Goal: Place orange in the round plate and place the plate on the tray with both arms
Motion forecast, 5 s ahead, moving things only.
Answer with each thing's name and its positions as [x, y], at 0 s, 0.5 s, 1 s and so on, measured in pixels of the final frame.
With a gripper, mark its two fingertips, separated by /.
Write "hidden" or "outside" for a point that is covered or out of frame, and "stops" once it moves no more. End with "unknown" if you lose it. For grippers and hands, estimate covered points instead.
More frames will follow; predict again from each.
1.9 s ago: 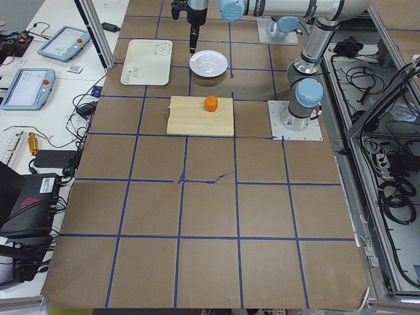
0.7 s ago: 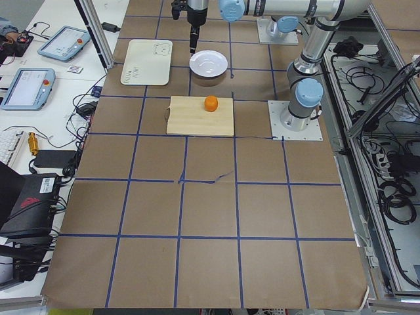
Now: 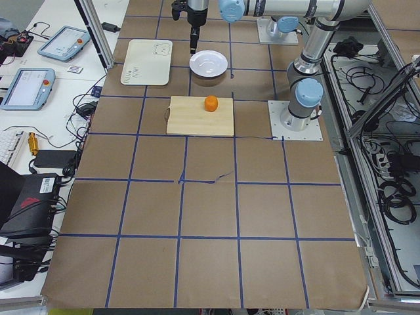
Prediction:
orange: [211, 104] [211, 104] [211, 104] [211, 104] [211, 104] [210, 103] [208, 100] [209, 90] [210, 75] [212, 63] [213, 64]
right gripper: [193, 54]/[194, 49] [198, 61]/[198, 55] [202, 68]/[202, 62] [207, 85]/[206, 79] [211, 102]/[210, 95] [210, 108]/[210, 101] [206, 106]/[206, 98] [206, 96]/[207, 88] [208, 81]/[208, 73] [210, 68]/[210, 61] [208, 65]/[207, 57]

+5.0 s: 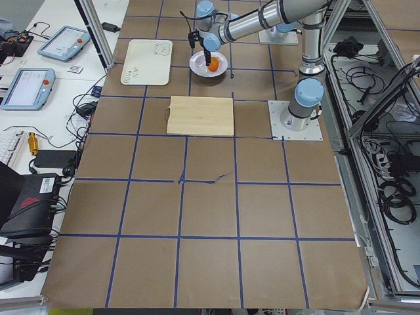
right gripper: [208, 66]/[207, 58] [203, 50]/[203, 44] [202, 35]/[203, 30] [203, 33]/[204, 28] [199, 40]/[200, 35] [196, 47]/[196, 41] stops
left gripper: outside outside outside outside outside [198, 42]/[198, 38] [200, 49]/[200, 44] [203, 53]/[203, 49] [204, 54]/[204, 51] stops

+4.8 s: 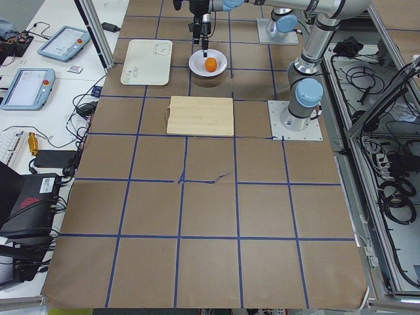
orange: [211, 64] [202, 59] [183, 57] [159, 56] [148, 58] [145, 61] [140, 61] stops
white round plate: [208, 63] [199, 57] [180, 55] [156, 54] [148, 55] [146, 58] stops
left gripper: [205, 56]/[205, 54] [197, 52]/[197, 49] [180, 49]/[180, 47] [158, 48]/[158, 46] [149, 49]/[150, 46] [147, 50]/[147, 47] [144, 40]/[146, 38] [142, 33]/[145, 30] outside outside outside

